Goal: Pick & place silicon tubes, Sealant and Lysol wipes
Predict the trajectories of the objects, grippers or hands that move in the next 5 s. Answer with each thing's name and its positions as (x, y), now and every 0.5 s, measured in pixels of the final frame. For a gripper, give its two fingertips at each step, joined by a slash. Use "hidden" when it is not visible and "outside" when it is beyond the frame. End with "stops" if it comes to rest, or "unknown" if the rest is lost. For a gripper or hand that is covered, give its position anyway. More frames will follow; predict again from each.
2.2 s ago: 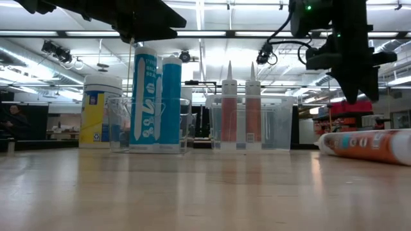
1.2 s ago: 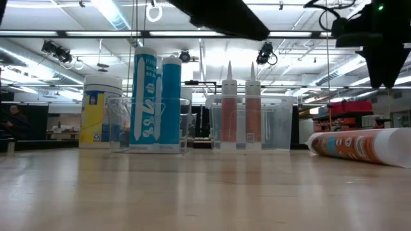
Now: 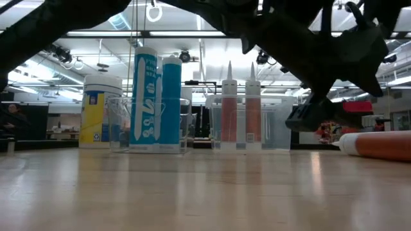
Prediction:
orange sealant tube with white nozzle: (383, 145) (392, 145) (397, 145) (398, 145) (391, 145) (368, 147) (371, 149) (371, 149) (349, 126) (327, 74) (283, 53)
robot's left gripper: (384, 96)/(364, 128) (334, 93)/(326, 115) (306, 106)/(303, 119) (298, 113)/(297, 119) (295, 116)/(294, 119) (310, 120)/(308, 125) (359, 137)/(348, 162) (357, 166)/(351, 187) (308, 117)/(295, 138) (281, 65)/(270, 82) (247, 33)/(233, 49)
robot's right gripper: (364, 27)/(364, 27) (390, 88)/(390, 88) (378, 108)/(378, 108) (394, 128)/(394, 128) (378, 150)/(378, 150) (335, 118)/(335, 118) (335, 107)/(335, 107) (335, 107)/(335, 107) (337, 93)/(337, 93) (341, 75)/(343, 76) (337, 70)/(343, 74)

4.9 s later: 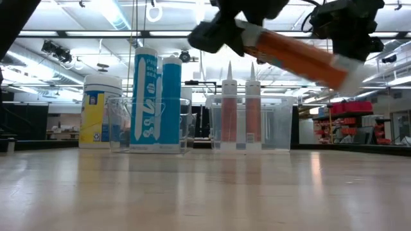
orange sealant tube with white nozzle: (296, 56) (233, 42) (218, 34) (238, 10) hidden hidden (223, 1) (203, 33) (193, 51) (205, 52) (228, 49)
robot's left gripper: (256, 37)/(243, 55) (214, 18)/(203, 31) (196, 23)/(187, 33) outside outside outside (201, 6)/(194, 4) (182, 20)/(164, 28) (186, 25)/(171, 34) (192, 32)/(180, 40) (215, 32)/(204, 41)
robot's right gripper: (335, 70)/(341, 75) (340, 66)/(343, 69) (337, 63)/(340, 66) (335, 63)/(338, 65) (328, 72)/(332, 75) (335, 75)/(337, 78) (332, 74)/(334, 77) (330, 73)/(332, 76) (327, 71)/(330, 74) stops

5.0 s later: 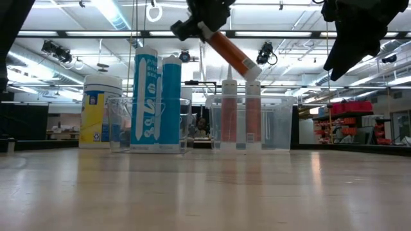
orange sealant tube with white nozzle: (228, 49) (239, 51) (238, 74) (239, 83) (241, 99) (239, 111) (239, 115) (244, 115) (246, 114) (249, 112) (253, 111)
orange sealant tube with white nozzle: (229, 112) (229, 112) (229, 112) (229, 112) (231, 112) (235, 112) (239, 112) (245, 112) (249, 114) (247, 124) (247, 124)
orange sealant tube with white nozzle: (253, 112) (253, 112) (253, 112) (253, 112) (253, 112) (254, 112) (254, 112) (260, 111) (273, 113) stops
robot's left gripper: (215, 32)/(204, 41) (232, 31)/(221, 40) (238, 55)/(226, 61) (239, 62)/(227, 67) (243, 75)/(230, 79) (245, 83)/(232, 86) (244, 90)/(230, 93) (251, 88)/(236, 92) (252, 85)/(237, 90) (255, 74)/(241, 81) (252, 55)/(240, 65)

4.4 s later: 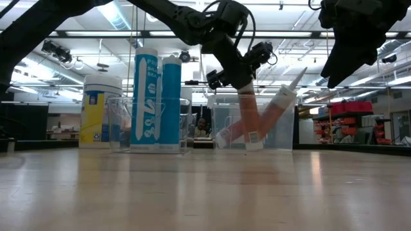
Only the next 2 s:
robot's left gripper: (255, 77)/(241, 84) (252, 58)/(241, 68) (243, 27)/(234, 40) outside outside
robot's right gripper: (323, 77)/(324, 80) (323, 77)/(325, 80) (324, 77)/(326, 81) (325, 71)/(327, 75) (336, 52)/(337, 56)

